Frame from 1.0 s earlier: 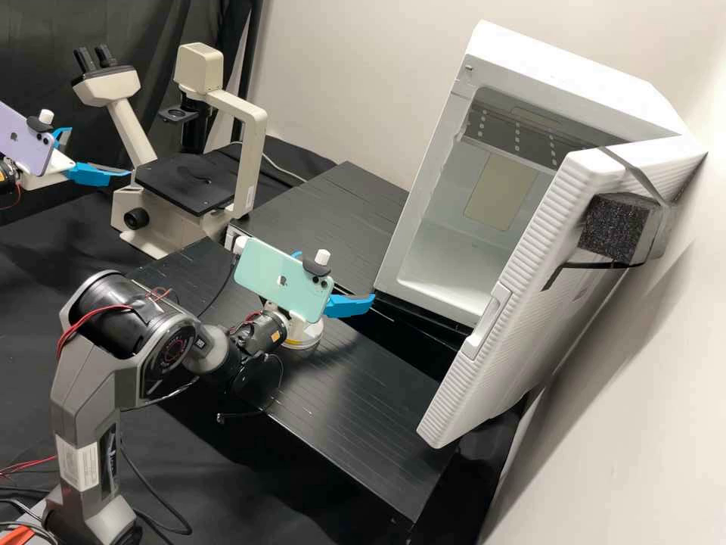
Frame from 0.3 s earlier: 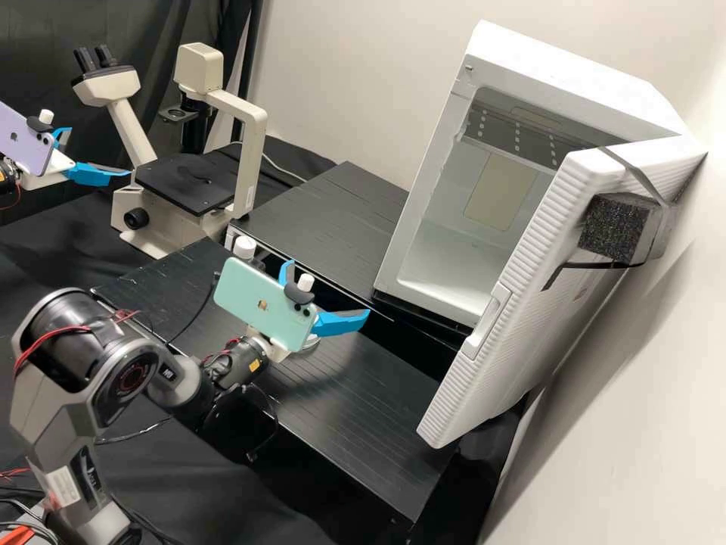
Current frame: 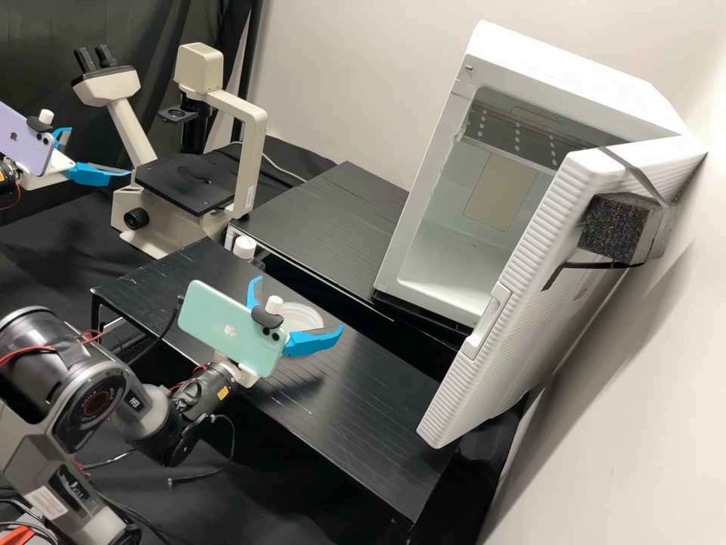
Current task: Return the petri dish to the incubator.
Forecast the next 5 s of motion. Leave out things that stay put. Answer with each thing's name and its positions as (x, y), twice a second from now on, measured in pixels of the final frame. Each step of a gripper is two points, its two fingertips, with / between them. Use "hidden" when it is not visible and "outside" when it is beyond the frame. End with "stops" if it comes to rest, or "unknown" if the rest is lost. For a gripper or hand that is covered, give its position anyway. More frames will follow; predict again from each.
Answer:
clear petri dish with yellow tape: (295, 326) (295, 326) (295, 326) (293, 324) (290, 321) (305, 325) (350, 323) (409, 302) (468, 280) (474, 283) (478, 283)
robot's right gripper: (337, 333)/(262, 286) (322, 352)/(247, 307) (306, 341)/(260, 315) (307, 340)/(262, 315) (307, 341)/(262, 316) (312, 340)/(266, 314) (387, 338)/(345, 304) (472, 307)/(433, 274) (502, 295)/(464, 264) (505, 295)/(468, 267) (518, 306)/(458, 259)

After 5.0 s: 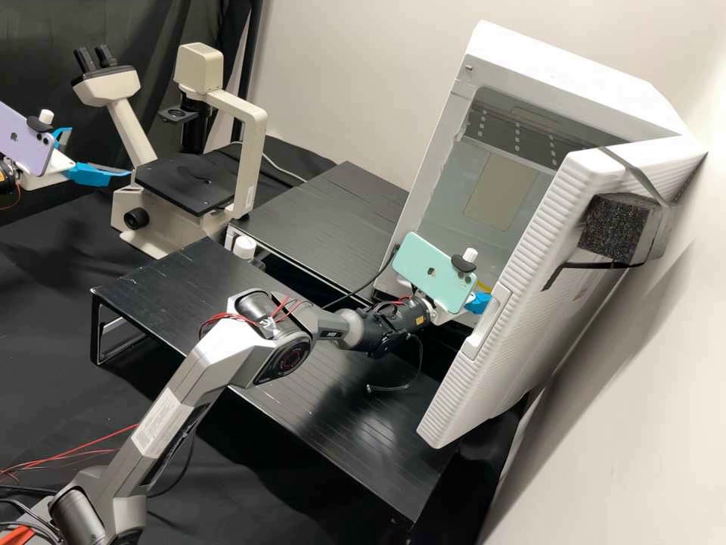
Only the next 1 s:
robot's right gripper: (518, 306)/(458, 259) (510, 311)/(451, 262) (490, 324)/(430, 262)

